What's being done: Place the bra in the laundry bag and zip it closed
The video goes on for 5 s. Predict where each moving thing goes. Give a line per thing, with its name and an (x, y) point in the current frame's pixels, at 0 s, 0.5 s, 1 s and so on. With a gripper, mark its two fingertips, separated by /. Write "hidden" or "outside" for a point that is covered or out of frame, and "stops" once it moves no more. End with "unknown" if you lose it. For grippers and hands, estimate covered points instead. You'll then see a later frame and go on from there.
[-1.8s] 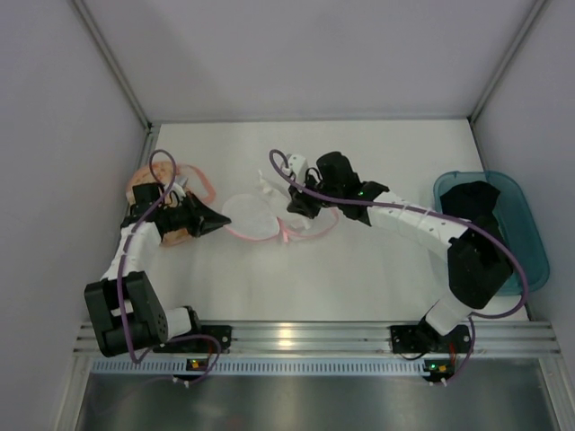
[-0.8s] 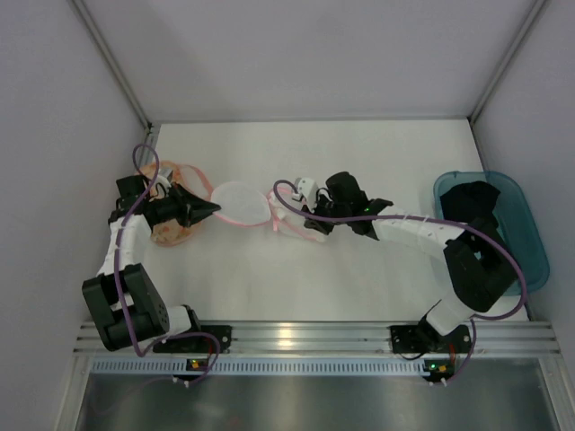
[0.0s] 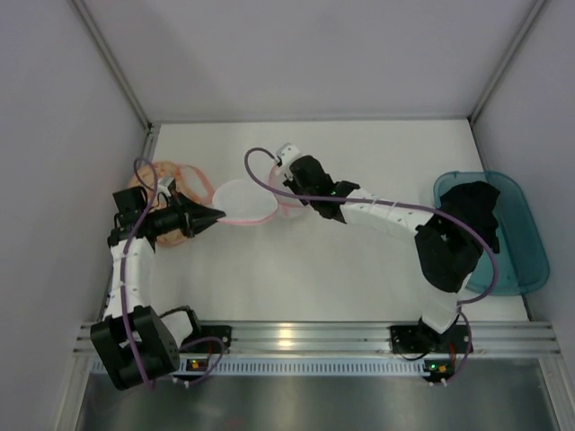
white mesh laundry bag with pink trim: (258, 198) (256, 202) (261, 208) (260, 209) (254, 203) (260, 207) (270, 224) (277, 233) (275, 226) (274, 218) (291, 220)
white bra: (291, 192) (289, 196) (287, 202) (286, 205) hidden hidden hidden (301, 237) (290, 232) (280, 227) (287, 220)
robot's left gripper: (224, 213)/(224, 213) (225, 216)/(225, 216) (232, 233)/(232, 233) (230, 224)/(230, 224) (225, 209)/(225, 209) (229, 219)/(229, 219) (232, 229)/(232, 229) (230, 227)/(230, 227) (207, 211)/(207, 211) (239, 193)/(239, 193) (287, 222)/(287, 222)
robot's right gripper: (303, 186)/(303, 186) (295, 196)/(295, 196) (285, 200)/(285, 200) (293, 196)/(294, 196) (287, 208)/(301, 202) (287, 195)/(310, 179) (288, 216)/(312, 196) (303, 211)/(325, 188) (310, 211)/(318, 205) (327, 199)/(344, 194) (354, 183)/(370, 180)

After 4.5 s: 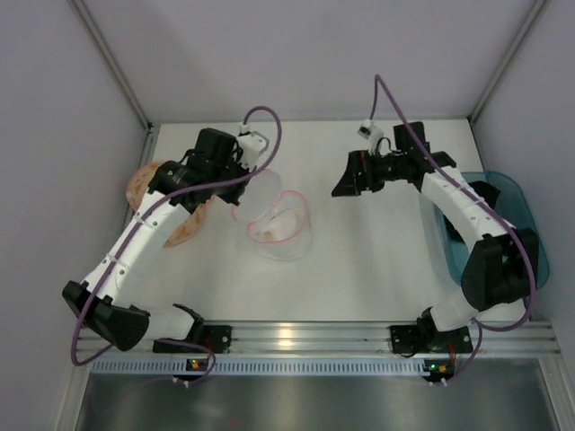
white mesh laundry bag with pink trim: (274, 218) (291, 220) (298, 225) (296, 222) (296, 222) (294, 221) (297, 225) stops
white bra: (279, 227) (287, 219) (292, 215) (290, 214) (289, 214) (289, 214) (292, 216) stops
robot's left gripper: (243, 191)/(243, 191) (289, 225)/(289, 225) (292, 245)/(292, 245) (285, 235)/(285, 235) (288, 236)/(288, 236) (278, 231)/(278, 231) (237, 211)/(248, 236) (249, 228)/(264, 239) (260, 246)/(268, 242) (276, 244)/(284, 241) (285, 234)/(285, 234)
robot's right gripper: (332, 194)/(349, 189) (354, 183)/(370, 180) (344, 197)/(357, 200) (319, 206)/(328, 209) (310, 205)/(314, 207) (312, 203)/(312, 203) (319, 197)/(319, 197) (321, 197)/(321, 197) (324, 195)/(324, 195) stops

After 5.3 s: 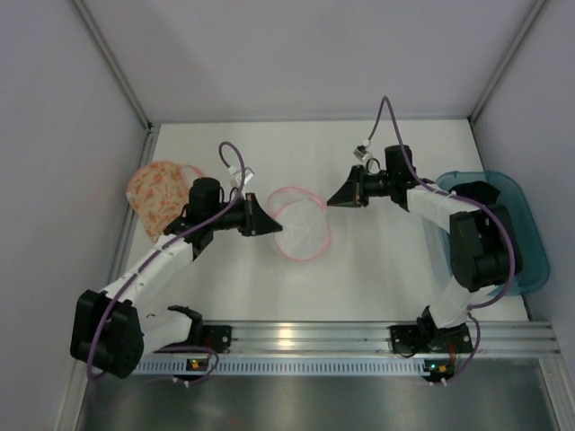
white mesh laundry bag with pink trim: (299, 224) (302, 216) (300, 214) (292, 205) (292, 203) (287, 204) (291, 204) (294, 208) (287, 210) stops
robot's left gripper: (281, 227)/(281, 227) (286, 210)/(286, 210) (287, 211)/(287, 211) (275, 191)/(275, 191) (275, 194)/(275, 194) (269, 181)/(269, 181) (253, 167)/(262, 171) (297, 226)/(294, 245) (310, 239)/(302, 248) (303, 239)/(296, 246) (300, 236)/(294, 242)
robot's right gripper: (328, 203)/(328, 203) (328, 210)/(333, 213) (325, 196)/(335, 197) (316, 199)/(323, 201) (304, 190)/(311, 191) (301, 199)/(302, 199) (305, 212)/(305, 212) (302, 206)/(302, 206) (296, 212)/(296, 212) (295, 213)/(295, 213) (291, 215)/(291, 216)

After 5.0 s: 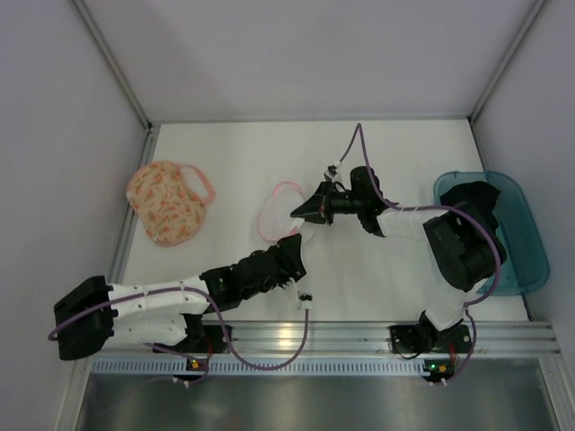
white mesh laundry bag with pink trim: (284, 214) (282, 217) (282, 218) (277, 213) (276, 214) (276, 220) (274, 224) (274, 225) (271, 228) stops
robot's left gripper: (301, 236)/(295, 242) (301, 239)/(298, 241) (293, 240)/(293, 240) (281, 266)/(281, 266) (289, 258)/(282, 265) (287, 255)/(277, 261) (289, 248)/(281, 253) (286, 253)/(285, 253) (281, 257)/(280, 258) (281, 259)/(280, 259) (280, 264)/(279, 264)
robot's right gripper: (291, 215)/(291, 216) (289, 218)/(289, 218) (289, 220)/(289, 220) (282, 208)/(283, 208) (286, 212)/(286, 212) (284, 217)/(284, 217) (282, 222)/(282, 222) stops

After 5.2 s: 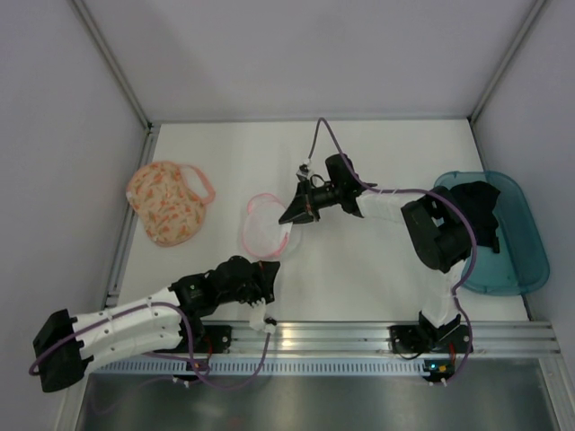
white mesh laundry bag with pink trim: (270, 228) (270, 229) (270, 228) (270, 229) (268, 231) (267, 232) (265, 230) (264, 229) (268, 232) (265, 230) (259, 234)
robot's left gripper: (279, 265)/(279, 265) (282, 261)/(275, 265) (286, 254)/(280, 257) (282, 255)/(282, 255) (277, 264)/(277, 264) (283, 268)/(283, 268) (288, 262)/(288, 262) (288, 260)/(288, 260) (283, 269)/(283, 269) (289, 264)/(289, 264) (286, 262)/(286, 262)
robot's right gripper: (279, 223)/(279, 223) (279, 223)/(279, 224) (278, 225)/(278, 225) (278, 225)/(278, 225) (275, 220)/(275, 220) (282, 208)/(295, 216) (287, 231)/(297, 236) (285, 240)/(285, 240) (284, 223)/(294, 228) (280, 247)/(285, 249) (280, 225)/(280, 225)

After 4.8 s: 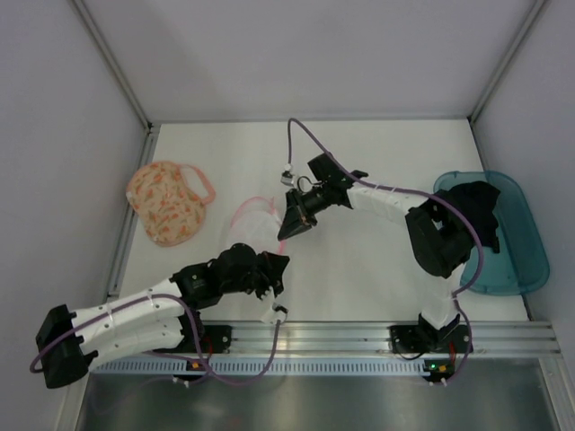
white mesh laundry bag with pink trim: (257, 230) (261, 236) (264, 232) (264, 232) (263, 235) (263, 236) (264, 235) (268, 240) (269, 241) (267, 241) (273, 240)
robot's left gripper: (289, 261)/(289, 261) (284, 271)/(284, 271) (293, 261)/(293, 261) (295, 255)/(295, 255) (288, 268)/(288, 268) (292, 268)/(292, 268) (297, 262)/(297, 262) (291, 275)/(291, 275) (295, 272)/(295, 272) (299, 266)/(299, 266) (293, 273)/(293, 273)
robot's right gripper: (279, 238)/(279, 238) (279, 223)/(285, 224) (291, 232)/(301, 235) (285, 240)/(285, 240) (290, 215)/(291, 215) (301, 230)/(311, 233) (286, 246)/(286, 246) (289, 220)/(290, 220) (300, 233)/(311, 237) (293, 245)/(293, 245) (293, 222)/(294, 222)

